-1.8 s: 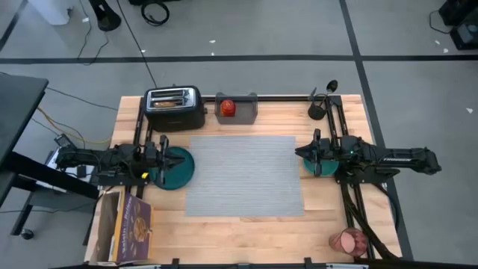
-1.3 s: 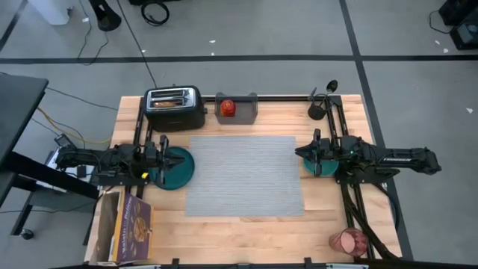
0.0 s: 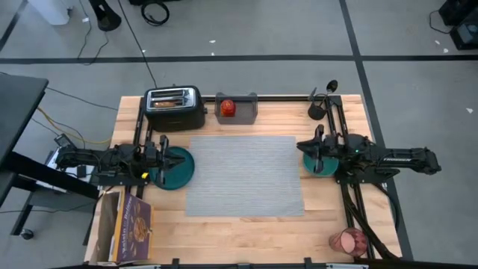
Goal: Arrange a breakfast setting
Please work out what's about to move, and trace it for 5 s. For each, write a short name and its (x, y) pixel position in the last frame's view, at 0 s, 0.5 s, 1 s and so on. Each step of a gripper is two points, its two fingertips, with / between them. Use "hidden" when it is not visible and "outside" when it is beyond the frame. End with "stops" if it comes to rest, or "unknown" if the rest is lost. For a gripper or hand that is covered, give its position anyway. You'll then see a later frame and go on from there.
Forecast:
green bowl: (320, 159) (320, 159) (320, 159) (320, 159) (320, 159) (320, 159) (320, 159) (299, 147) (279, 155) (258, 163) (238, 170)
robot's left gripper: (186, 159)/(186, 161) (186, 159)/(186, 161) (186, 159)/(186, 161) (186, 159)/(186, 161) (186, 159)/(186, 161) (186, 159)/(186, 161) (186, 159)/(186, 161) (181, 149)/(181, 151) (174, 132)/(174, 133) (178, 130)/(178, 132) (179, 135)/(179, 137)
robot's right gripper: (296, 144)/(296, 142) (303, 128)/(303, 127) (293, 145)/(293, 145) (297, 157)/(301, 155) (302, 164)/(310, 159) (304, 171)/(311, 165) (306, 173)/(308, 171) (295, 165)/(295, 165) (260, 169)/(260, 169) (252, 177)/(252, 177) (255, 181)/(251, 176)

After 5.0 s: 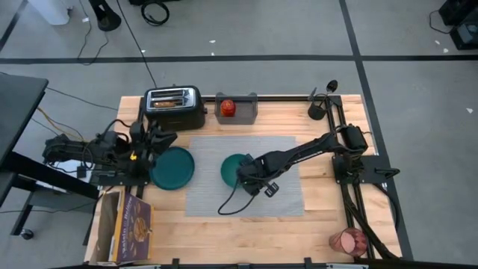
robot's left gripper: (179, 135)/(179, 137) (182, 145)/(182, 149) (184, 156)/(183, 158) (179, 193)/(179, 193) (149, 216)/(150, 216) (137, 217)/(143, 218) (114, 215)/(116, 216) (112, 221)/(121, 223) (121, 221)/(132, 223) (125, 222)/(126, 222) (125, 232)/(125, 232)
robot's right gripper: (255, 181)/(251, 176) (257, 168)/(256, 158) (262, 160)/(266, 151) (275, 168)/(274, 151) (282, 169)/(279, 152) (278, 174)/(275, 157) (273, 167)/(273, 151) (271, 162)/(272, 146) (272, 163)/(270, 147) (267, 171)/(263, 154) (260, 175)/(256, 155)

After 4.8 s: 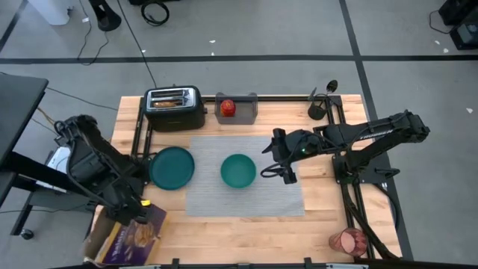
purple and yellow cereal box: (125, 235) (134, 237) (154, 232) (171, 225) (183, 229) (190, 229) (199, 220) (198, 216) (229, 185) (275, 141) (298, 125)
robot's left gripper: (125, 226)/(126, 226) (127, 239)/(127, 239) (154, 229)/(154, 229) (182, 224)/(182, 224) (191, 230)/(191, 230) (197, 226)/(197, 227) (204, 211)/(204, 211) (199, 211)/(199, 213) (164, 174)/(164, 181) (202, 144)/(205, 160) (249, 131)/(255, 153)
robot's right gripper: (265, 172)/(261, 154) (246, 197)/(240, 174) (225, 228)/(221, 205) (221, 225)/(218, 204) (228, 232)/(224, 211) (224, 239)/(218, 219) (221, 238)/(214, 222) (216, 227)/(215, 222) (247, 208)/(245, 203) (285, 155)/(283, 149) (296, 147)/(294, 142)

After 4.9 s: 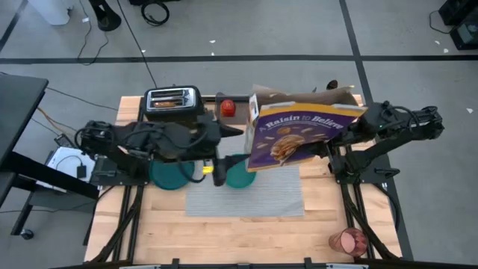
purple and yellow cereal box: (298, 126) (297, 123) (291, 111) (247, 68) (246, 60) (256, 62) (268, 67) (288, 79) (300, 102) (298, 135) (289, 152)
robot's left gripper: (244, 131)/(251, 153) (259, 123)/(266, 144) (263, 127)/(266, 137) (244, 89)/(247, 100) (246, 94)/(247, 106) (262, 94)/(264, 105) (268, 93)/(270, 108) (242, 102)/(244, 130) (209, 139)/(211, 160) (205, 152)/(204, 166) (206, 148)/(206, 161)
robot's right gripper: (295, 149)/(293, 143) (292, 148)/(290, 141) (294, 141)/(291, 127) (319, 121)/(312, 92) (299, 121)/(289, 93) (304, 113)/(295, 88) (304, 105)/(300, 89) (328, 106)/(324, 90) (337, 124)/(331, 111) (328, 146)/(323, 134) (317, 156)/(314, 145)

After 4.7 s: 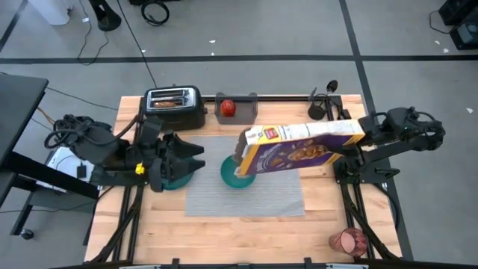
purple and yellow cereal box: (297, 146) (284, 155) (280, 160) (274, 166) (271, 169) (271, 171) (270, 169) (273, 167) (276, 164) (274, 160) (272, 156)
robot's left gripper: (205, 150)/(205, 163) (207, 144)/(208, 156) (206, 142)/(209, 154) (206, 142)/(210, 154) (205, 143)/(209, 155) (205, 142)/(210, 154) (206, 142)/(210, 153) stops
robot's right gripper: (326, 150)/(322, 138) (309, 157)/(307, 146) (303, 159)/(301, 148) (298, 163)/(295, 152) (294, 166)/(291, 155) (295, 165)/(290, 156) (295, 163)/(290, 154) (296, 162)/(291, 154) (302, 158)/(297, 147) (303, 154)/(298, 143) (299, 152)/(295, 140)

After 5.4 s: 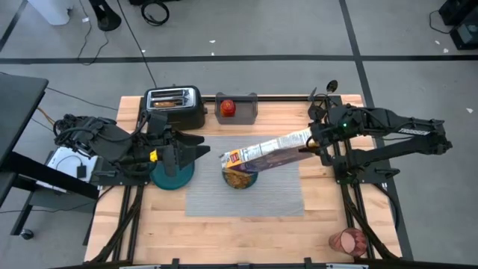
purple and yellow cereal box: (270, 152) (269, 152) (270, 150) (272, 150) (274, 151) (275, 151) (275, 153) (275, 158) (277, 155) (280, 151) (283, 147)
robot's left gripper: (206, 139)/(210, 148) (206, 140)/(210, 148) (206, 140)/(210, 148) (206, 140)/(210, 148) (206, 140)/(210, 148) (206, 140)/(210, 148) (206, 139)/(210, 147) (206, 139)/(210, 147) (206, 139)/(210, 147) (207, 137)/(210, 147) (208, 109)/(211, 121)
robot's right gripper: (298, 152)/(295, 141) (297, 152)/(295, 141) (298, 151)/(296, 140) (301, 151)/(299, 140) (303, 150)/(301, 139) (304, 151)/(301, 140) (305, 153)/(301, 142) (302, 153)/(297, 142) (301, 155)/(296, 143) (304, 151)/(302, 140) (309, 149)/(308, 140)

